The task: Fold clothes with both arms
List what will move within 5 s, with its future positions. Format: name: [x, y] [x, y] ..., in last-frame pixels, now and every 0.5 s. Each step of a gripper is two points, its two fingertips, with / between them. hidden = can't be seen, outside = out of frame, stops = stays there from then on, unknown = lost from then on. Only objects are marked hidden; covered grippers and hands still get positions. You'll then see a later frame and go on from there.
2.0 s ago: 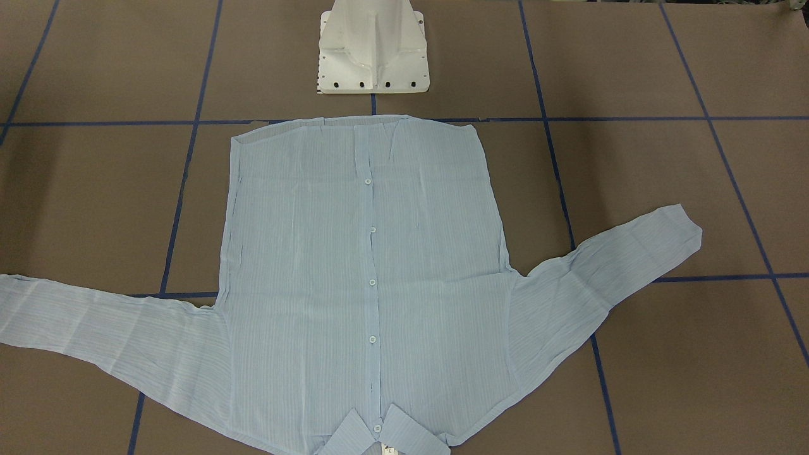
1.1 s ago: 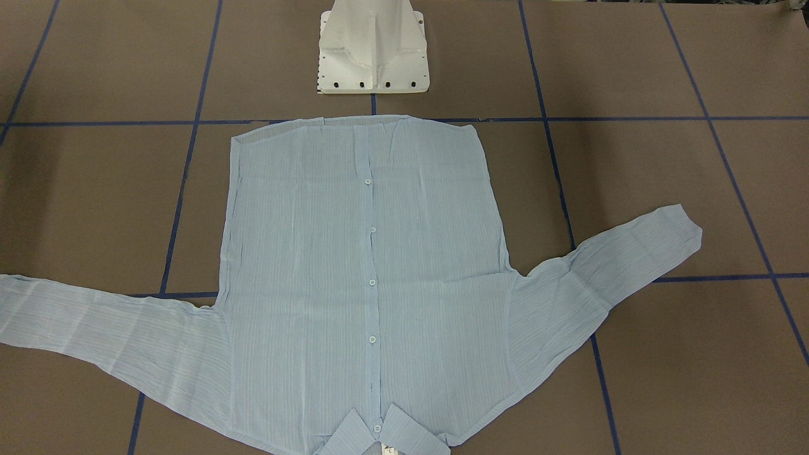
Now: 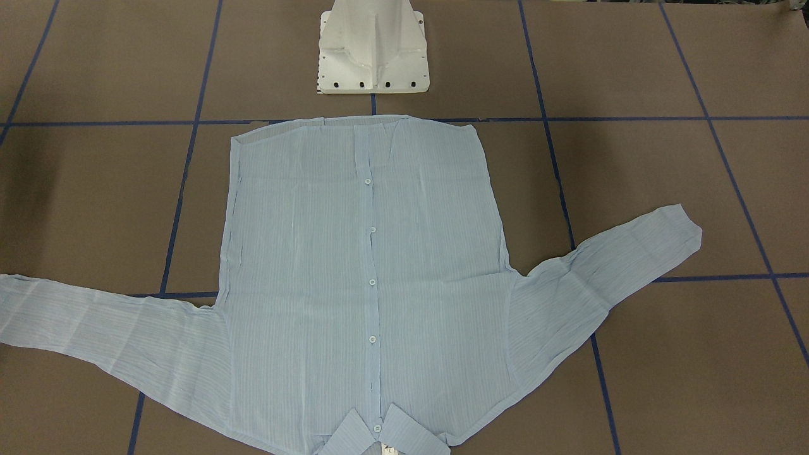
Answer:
robot's right gripper: outside outside outside [5, 288]/outside [4, 287]/outside [3, 287]/outside [8, 284]/outside [10, 284]/outside [1, 289]/outside [0, 293]/outside [17, 301]/[15, 301]

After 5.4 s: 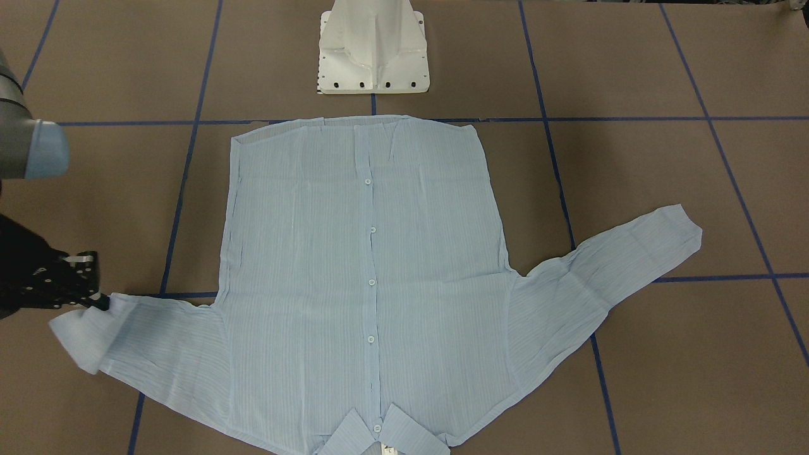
light blue button-up shirt: [368, 291] [391, 287] stops
robot's left gripper: outside outside outside outside outside outside outside outside/[793, 208] [745, 208]/[712, 214] [695, 207]/[667, 218] [696, 205]/[671, 215]
robot's right gripper: [103, 306]/[102, 307] [285, 307]/[284, 307] [373, 315]/[372, 316] [403, 315]/[402, 315] [414, 306]/[413, 306] [442, 295]/[430, 302] [469, 279]/[424, 302] [433, 268]/[382, 284] [330, 250]/[273, 264] [229, 227]/[167, 242] [215, 224]/[153, 237]

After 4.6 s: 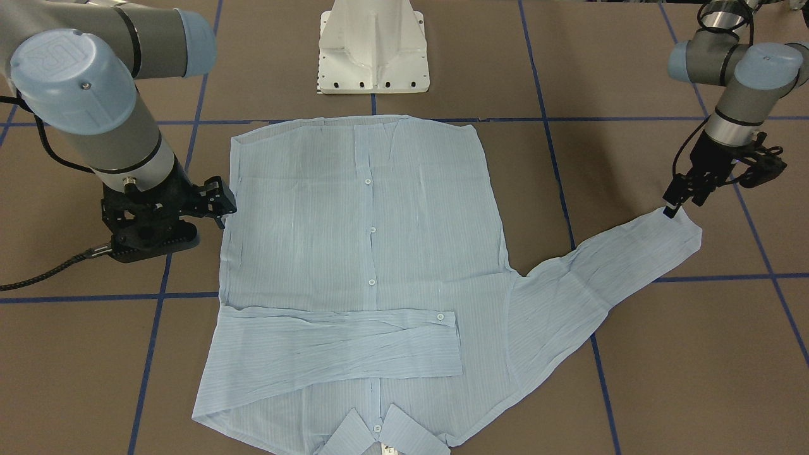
light blue button-up shirt: [394, 286] [394, 286] [394, 286] [394, 286] [394, 286] [394, 286] [394, 286] [394, 286] [387, 286] [380, 287] [373, 287]
robot's left gripper: [695, 206]/[668, 217] [695, 204]/[671, 214] [688, 205]/[671, 212] [684, 204]/[667, 211] [683, 205]/[669, 211] [678, 207]/[673, 209] [674, 208]/[674, 208] [661, 198]/[661, 198] [609, 218]/[609, 218] [547, 249]/[547, 249] [478, 259]/[478, 259]
robot's right gripper: [221, 225]/[160, 239] [215, 224]/[153, 237] [216, 224]/[155, 237] [219, 223]/[157, 236] [221, 224]/[160, 236] [221, 224]/[160, 237] [220, 224]/[159, 236] [217, 224]/[156, 236] [209, 225]/[148, 237] [198, 228]/[137, 240] [191, 229]/[131, 241]

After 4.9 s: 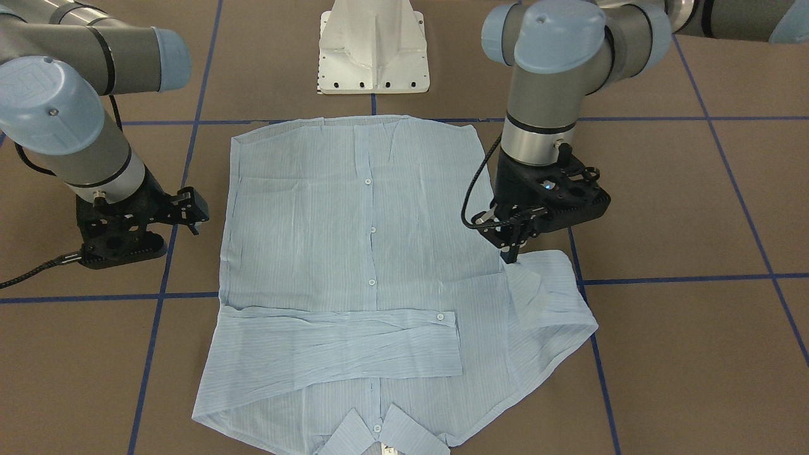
robot's left gripper: [498, 260]/[498, 260] [423, 247]/[423, 247] [391, 227]/[391, 227] [372, 226]/[372, 226] [357, 253]/[357, 253] [312, 249]/[312, 249] [279, 253]/[268, 254] [322, 260]/[274, 260] [366, 259]/[319, 259] [452, 222]/[407, 218] [498, 190]/[454, 186]
robot's right gripper: [193, 230]/[133, 241] [186, 227]/[126, 238] [182, 226]/[123, 237] [180, 226]/[120, 237] [180, 226]/[121, 237] [181, 220]/[121, 232] [169, 205]/[109, 217] [159, 200]/[99, 212] [152, 185]/[94, 195] [210, 169]/[159, 176] [251, 145]/[206, 148]

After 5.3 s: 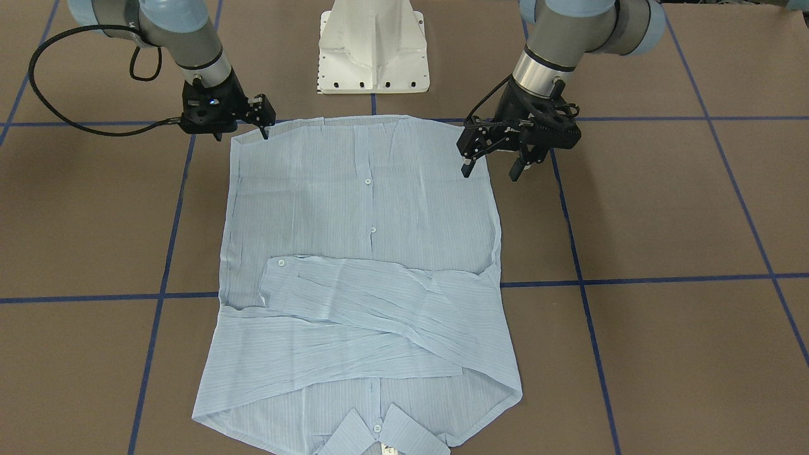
robot's left gripper: [509, 180]/[466, 176] [511, 177]/[467, 173] [510, 177]/[466, 173] [511, 177]/[466, 173] [511, 177]/[467, 173] [512, 177]/[468, 173] [511, 177]/[467, 173] [510, 177]/[466, 173] [512, 177]/[468, 174] [514, 172]/[471, 170] [492, 143]/[454, 145]
robot's right gripper: [265, 138]/[222, 140] [250, 141]/[210, 143] [250, 144]/[209, 146] [250, 147]/[214, 148] [250, 147]/[219, 148] [248, 145]/[224, 146] [247, 144]/[225, 145] [243, 145]/[228, 146] [237, 145]/[236, 145] stops

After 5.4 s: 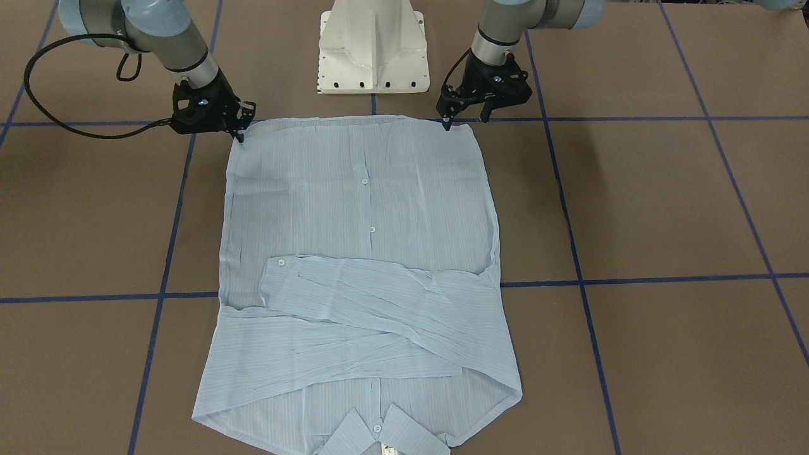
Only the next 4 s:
robot's left gripper: [481, 123]/[446, 130] [489, 121]/[455, 130] [497, 122]/[464, 131] [502, 120]/[468, 131] [503, 117]/[469, 128] [499, 115]/[465, 126] [491, 115]/[458, 126] [487, 119]/[458, 128] [485, 121]/[460, 129]

